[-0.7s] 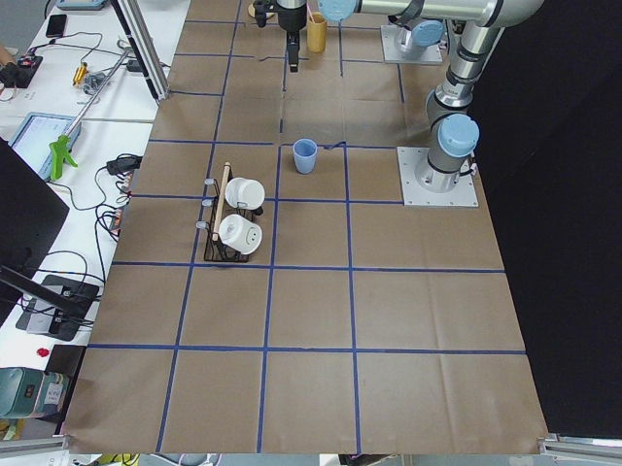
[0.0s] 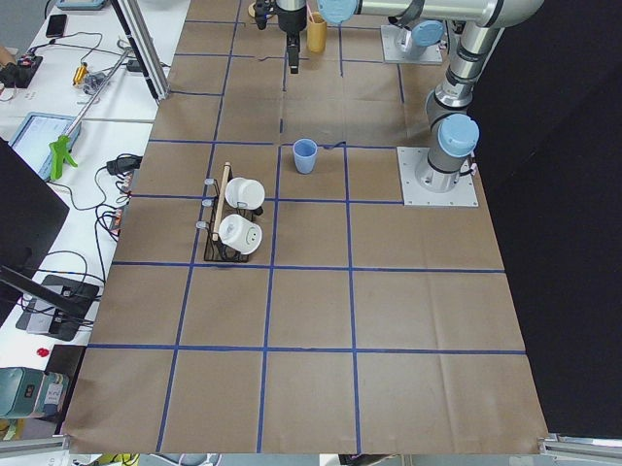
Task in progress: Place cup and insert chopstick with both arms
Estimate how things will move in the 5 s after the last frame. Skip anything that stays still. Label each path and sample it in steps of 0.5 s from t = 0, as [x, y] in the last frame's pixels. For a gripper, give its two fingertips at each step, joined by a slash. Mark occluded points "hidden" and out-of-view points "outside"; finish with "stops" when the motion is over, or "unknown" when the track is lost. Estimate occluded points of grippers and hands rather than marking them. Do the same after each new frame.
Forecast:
light blue cup: [305, 156] [305, 156] [305, 156] [305, 156] [305, 156] [305, 156] [305, 156] [303, 151] [293, 129] [283, 107] [279, 95]
right gripper: [294, 74]/[294, 70] [301, 88]/[299, 84] [307, 102]/[305, 98] [303, 114]/[297, 109] [298, 127]/[290, 122] [302, 134]/[294, 129] [307, 140]/[299, 136] [308, 139]/[301, 136] [296, 117]/[290, 114] [283, 94]/[280, 92] [278, 82]/[276, 80]

